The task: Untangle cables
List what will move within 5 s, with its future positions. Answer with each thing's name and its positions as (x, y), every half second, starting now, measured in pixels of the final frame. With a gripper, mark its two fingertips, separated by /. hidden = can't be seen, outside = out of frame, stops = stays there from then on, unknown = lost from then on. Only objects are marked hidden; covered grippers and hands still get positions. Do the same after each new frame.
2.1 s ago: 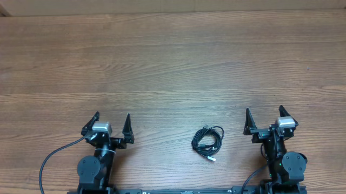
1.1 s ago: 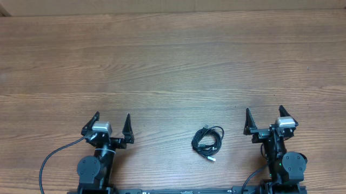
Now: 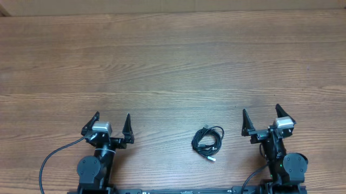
tangled black cable bundle: (208, 142) (208, 142) (208, 142) (208, 142) (208, 142) (208, 142) (208, 142) (205, 137) (194, 125) (184, 115) (184, 116)
robot's right gripper: (246, 110)/(275, 105) (252, 103)/(278, 100) (253, 72)/(276, 73) (224, 75)/(238, 66) (226, 93)/(243, 101) (228, 107)/(247, 116) (216, 126)/(230, 132) (214, 139)/(219, 140) (201, 107)/(201, 107) (186, 105)/(206, 103) (214, 78)/(236, 83)

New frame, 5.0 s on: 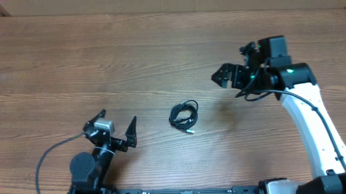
tangled black cable bundle: (184, 116) (184, 116) (184, 116) (184, 116) (184, 116) (180, 116) (174, 104) (168, 83) (173, 78) stops
robot's left gripper: (106, 111)/(134, 116) (112, 92)/(140, 95) (155, 93)/(170, 96) (167, 108)/(177, 112) (170, 108)/(175, 110) (177, 111)/(177, 111) (157, 86)/(157, 86) (157, 74)/(157, 75) (164, 69)/(164, 69) (162, 70)/(162, 70) (166, 70)/(166, 70)
robot's right gripper: (214, 78)/(236, 83) (217, 79)/(240, 84) (217, 80)/(240, 86) (217, 81)/(240, 86) (218, 81)/(240, 86) (217, 81)/(240, 86) (214, 81)/(234, 87) (200, 70)/(210, 78) (181, 67)/(188, 82) (177, 60)/(180, 70) (175, 67)/(176, 70)

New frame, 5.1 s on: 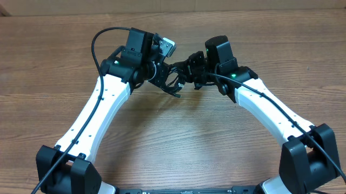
tangled black cable bundle: (172, 79) (168, 72) (167, 75) (165, 79) (154, 80) (152, 80) (160, 82) (177, 86) (177, 89) (179, 92) (175, 91)
robot's left gripper: (165, 69)/(165, 69) (156, 65)/(156, 65) (166, 65)/(166, 65) (161, 63)/(161, 63) (149, 63)/(149, 63) (150, 66)/(150, 66) (155, 69)/(155, 69) (146, 89)/(164, 68) (167, 105)/(178, 81) (173, 93)/(177, 80) (161, 82)/(161, 81)
robot's right gripper: (176, 68)/(176, 70) (175, 70)/(175, 70) (171, 76)/(171, 76) (173, 67)/(190, 81) (173, 81)/(193, 89) (167, 85)/(181, 84) (169, 85)/(169, 85) (181, 82)/(181, 82) (180, 85)/(180, 85) (181, 88)/(181, 88) (211, 107)/(211, 107)

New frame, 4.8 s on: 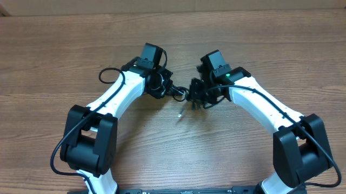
tangled black cable bundle: (180, 94) (168, 86) (161, 86) (162, 89) (165, 89) (168, 90) (164, 92) (175, 95) (181, 96) (181, 103) (181, 108)
robot's left gripper: (169, 85)/(169, 85) (153, 75)/(154, 75) (148, 81)/(148, 80) (155, 86)/(155, 86) (156, 55)/(156, 55) (161, 67)/(162, 67) (165, 79)/(165, 79) (175, 85)/(175, 85) (159, 80)/(170, 82) (162, 79)/(172, 85) (175, 82)/(181, 93)
robot's right gripper: (190, 100)/(190, 100) (208, 94)/(223, 102) (166, 96)/(179, 103) (171, 89)/(175, 92) (190, 112)/(190, 112) (193, 102)/(213, 107) (187, 83)/(198, 81) (182, 85)/(183, 83) (191, 87)/(191, 87) (192, 90)/(192, 90) (191, 100)/(191, 100)

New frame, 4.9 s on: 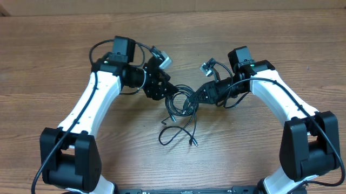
tangled black cable bundle: (181, 108) (181, 110) (177, 115) (179, 117) (180, 111) (165, 92) (161, 94) (159, 95) (160, 95) (162, 95) (151, 94)
robot's left gripper: (171, 79)/(178, 90) (183, 90)/(183, 92) (182, 91)/(185, 99) (184, 99)/(185, 102) (182, 99)/(183, 99) (151, 78)/(151, 78) (144, 91)/(144, 91) (143, 96)/(143, 95) (146, 97)/(146, 97) (153, 97)/(153, 97) (135, 90)/(135, 90)
robot's right gripper: (191, 100)/(191, 100) (190, 101)/(190, 101) (186, 106)/(186, 106) (187, 107)/(187, 107) (184, 108)/(190, 105) (184, 94)/(199, 95) (161, 102)/(181, 102) (162, 96)/(177, 112) (160, 90)/(169, 110) (161, 94)/(166, 105) (183, 100)/(183, 100)

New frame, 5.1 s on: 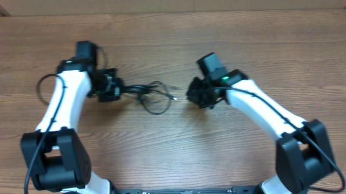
tangled black cable bundle: (146, 94) (128, 92) (147, 94) (146, 98) (144, 101) (143, 100) (140, 90) (146, 78) (145, 88) (148, 90) (149, 88)
robot's left gripper: (125, 91)/(125, 91) (108, 91)/(108, 91) (138, 96)/(138, 95) (139, 103)/(139, 103) (142, 104)/(142, 104) (141, 102)/(141, 102) (118, 94)/(118, 94) (120, 73)/(120, 73) (131, 80)/(131, 80) (142, 85)/(142, 85) (137, 79)/(137, 79)
robot's right gripper: (189, 98)/(189, 98) (199, 83)/(207, 87) (155, 113)/(167, 103) (146, 109)/(156, 95) (148, 107)/(154, 97) (157, 110)/(157, 110) (186, 85)/(186, 85) (195, 96)/(204, 90) (176, 92)/(189, 79) (148, 106)/(161, 93) (173, 104)/(173, 104)

